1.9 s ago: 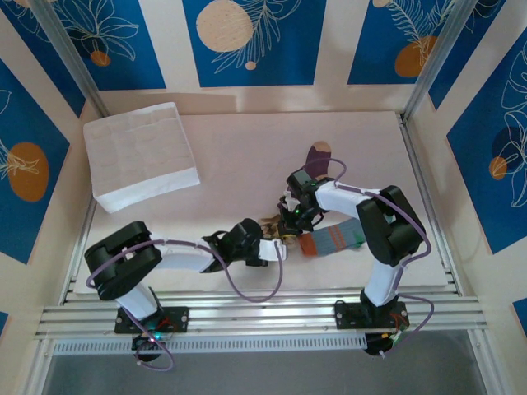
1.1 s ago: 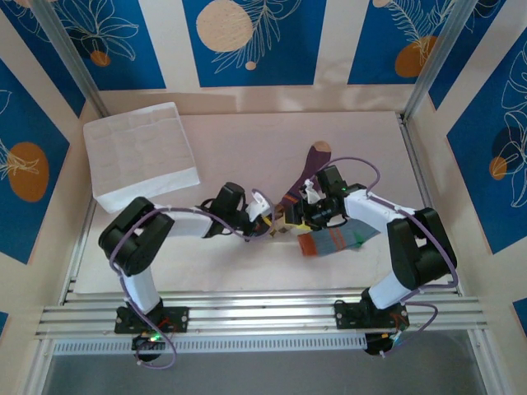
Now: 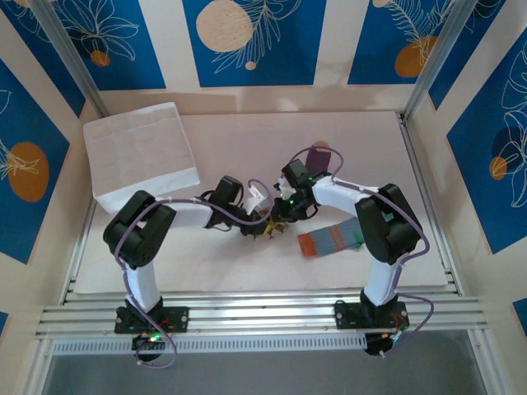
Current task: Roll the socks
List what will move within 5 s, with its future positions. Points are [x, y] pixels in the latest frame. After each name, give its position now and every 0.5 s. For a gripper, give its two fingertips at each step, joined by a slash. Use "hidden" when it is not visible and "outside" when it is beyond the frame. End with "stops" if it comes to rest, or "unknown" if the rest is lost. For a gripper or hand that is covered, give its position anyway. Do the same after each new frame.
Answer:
brown argyle sock: [272, 225] [276, 237] [274, 240] [273, 241] [274, 238] [273, 236] [270, 235] [268, 234] [265, 233] stops
robot's left gripper: [268, 228]/[270, 230] [270, 244]/[272, 250] [258, 242]/[261, 252] [267, 247]/[269, 260] [273, 244]/[275, 253] [276, 249]/[276, 250] [268, 244]/[268, 245] [265, 235]/[266, 236] [263, 232]/[264, 232] stops
robot's right gripper: [274, 222]/[276, 222] [277, 240]/[279, 240] [276, 241]/[278, 241] [275, 242]/[277, 242] [275, 242]/[277, 242] [267, 242]/[281, 241] [276, 242]/[291, 244] [280, 230]/[294, 233] [276, 227]/[288, 234] [271, 227]/[283, 236] [268, 226]/[280, 236]

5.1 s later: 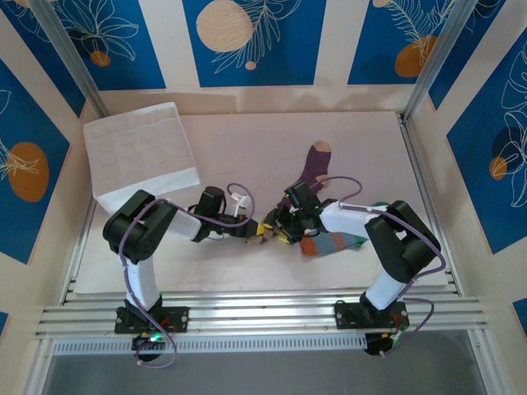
brown argyle sock: [262, 230] [260, 230] [260, 228] [269, 220] [282, 214] [283, 209] [262, 192] [246, 179] [246, 186] [246, 193] [247, 194]
white divided organizer box: [142, 156] [142, 156] [142, 156] [142, 156] [147, 157] [169, 160] [203, 168] [231, 174] stops
robot's left gripper: [262, 231]/[262, 231] [260, 231]/[262, 231] [250, 229]/[255, 231] [221, 193]/[229, 195] [188, 157]/[196, 156] [235, 186]/[243, 188] [229, 189]/[239, 192] [221, 203]/[230, 203] stops
robot's right gripper: [266, 225]/[279, 236] [263, 225]/[274, 234] [260, 224]/[262, 226] [277, 213]/[280, 214] [286, 203]/[289, 203] [298, 205]/[302, 205] [272, 185]/[275, 184] [244, 174]/[247, 172] [242, 183]/[244, 181] [248, 187]/[251, 184] [250, 188]/[252, 186]

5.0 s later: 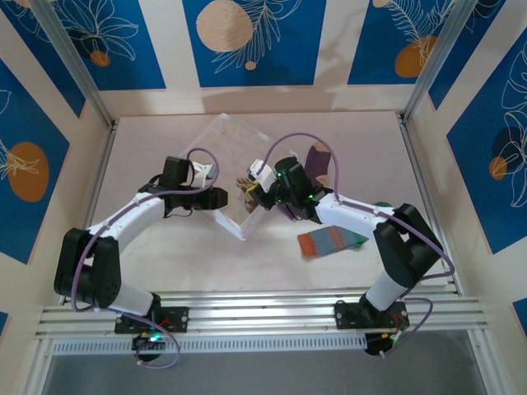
brown argyle sock: [247, 194] [241, 197] [237, 190] [238, 189] [239, 193] [239, 195] [233, 190] [220, 178] [214, 174] stops
purple sock with tan toe: [308, 181] [308, 181] [308, 181] [308, 181] [308, 181] [308, 181] [308, 181] [308, 181] [308, 181] [296, 191] [280, 206]
white divided organizer box: [231, 174] [230, 173] [226, 169] [223, 168] [221, 170] [219, 171] [212, 168] [196, 160] [189, 157] stops
robot's left gripper: [222, 201]/[228, 200] [221, 201]/[227, 201] [214, 198]/[221, 197] [213, 198]/[219, 198] [210, 199]/[217, 198] [207, 199]/[215, 199] [217, 217]/[222, 218] [221, 223]/[226, 225] [237, 221]/[243, 223] [239, 223]/[245, 227] [246, 236]/[249, 248]
robot's right gripper: [250, 189]/[252, 186] [244, 195]/[246, 193] [239, 184]/[241, 181] [240, 190]/[248, 181] [241, 183]/[252, 174] [267, 175]/[279, 173] [261, 169]/[268, 170] [259, 176]/[271, 173] [284, 212]/[297, 205] [281, 213]/[283, 211] [268, 238]/[270, 237]

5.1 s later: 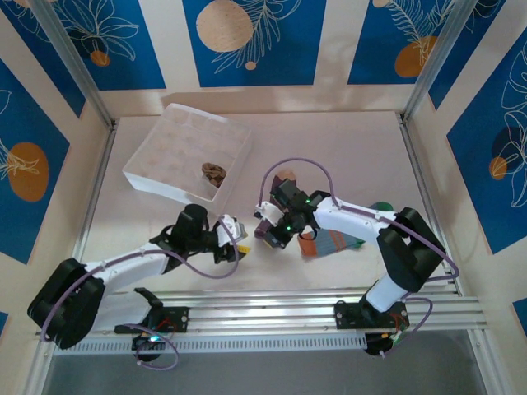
robot's left gripper: [247, 236]/[250, 249] [256, 240]/[257, 254] [261, 248]/[261, 248] [264, 249]/[264, 249] [269, 243]/[269, 243] [267, 243]/[267, 243] [265, 240]/[266, 242] [259, 234]/[260, 244] [263, 241]/[262, 251] [268, 246]/[268, 246] [274, 252]/[274, 253]
robot's right gripper: [268, 241]/[269, 240] [266, 251]/[268, 249] [265, 253]/[267, 251] [266, 244]/[273, 238] [277, 237]/[287, 235] [278, 242]/[287, 241] [276, 241]/[282, 240] [277, 239]/[281, 239] [277, 240]/[280, 240] [277, 240]/[285, 238] [280, 235]/[285, 235]

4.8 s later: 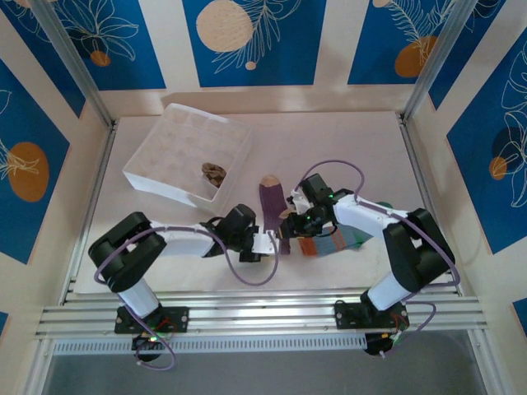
robot's left gripper: [271, 250]/[271, 250] [273, 251]/[273, 252] [270, 243]/[270, 243] [268, 242]/[269, 242] [263, 238]/[264, 241] [265, 235]/[265, 245] [269, 237]/[270, 246] [269, 244]/[269, 244] [266, 239]/[266, 239] [257, 240]/[258, 242] [261, 242]/[262, 250]
robot's right gripper: [282, 236]/[290, 235] [278, 242]/[285, 243] [277, 244]/[285, 244] [279, 245]/[280, 245] [280, 242]/[280, 243] [281, 243]/[282, 244] [279, 244]/[280, 244] [278, 245]/[285, 245] [276, 243]/[280, 243] stops

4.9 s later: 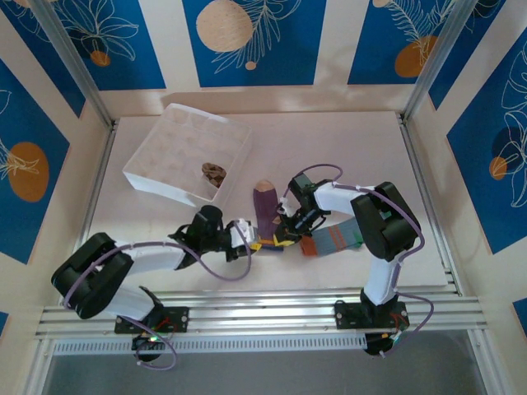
purple sock with tan toe: [268, 216] [268, 217] [269, 219] [270, 222] [272, 224] [270, 223] [269, 223] [268, 223] [269, 223] [272, 223] [277, 223]
robot's left gripper: [259, 239]/[260, 245] [268, 244]/[266, 254] [269, 241]/[268, 252] [272, 244]/[272, 244] [272, 251]/[272, 251] [270, 247]/[270, 247] [268, 247]/[268, 247] [261, 243]/[262, 248] [264, 245]/[263, 252] [268, 241]/[267, 249] [274, 244]/[273, 246]
robot's right gripper: [278, 244]/[279, 244] [279, 245]/[280, 245] [279, 245]/[280, 245] [286, 238]/[295, 239] [277, 236]/[282, 237] [273, 242]/[279, 243] [273, 243]/[274, 243] [272, 243]/[273, 243] [275, 242]/[276, 242] [277, 243]/[278, 243] [279, 238]/[286, 240]

